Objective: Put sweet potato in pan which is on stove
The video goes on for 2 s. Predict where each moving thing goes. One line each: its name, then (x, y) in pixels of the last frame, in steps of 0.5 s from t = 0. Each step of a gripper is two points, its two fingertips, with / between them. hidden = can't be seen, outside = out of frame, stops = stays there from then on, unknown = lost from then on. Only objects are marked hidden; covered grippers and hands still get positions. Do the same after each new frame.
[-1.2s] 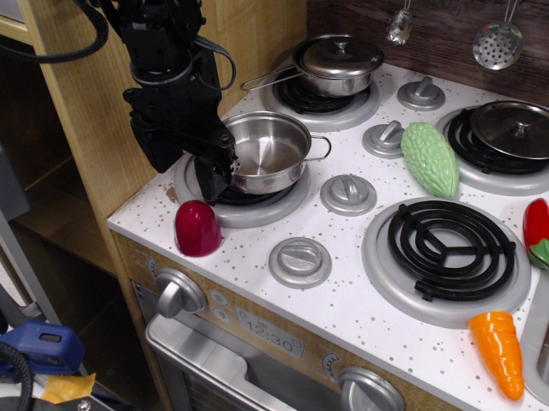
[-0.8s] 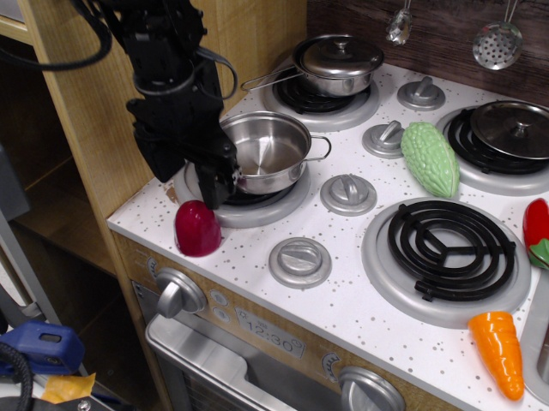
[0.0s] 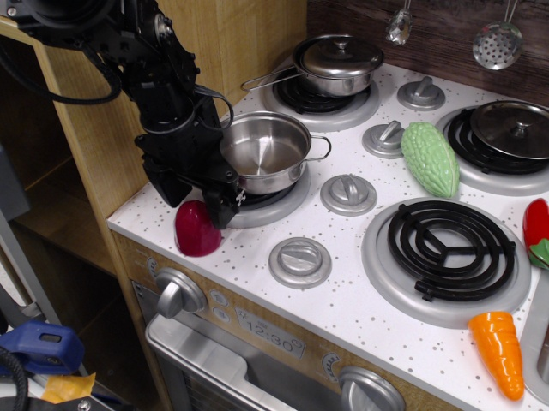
dark red toy sweet potato: (197, 229) (198, 230) (202, 237) (224, 188) (245, 138)
black robot gripper: (172, 205)/(221, 228) (176, 222)/(224, 244) (178, 229)/(223, 251) (202, 179)/(244, 203) (226, 129)/(265, 155)

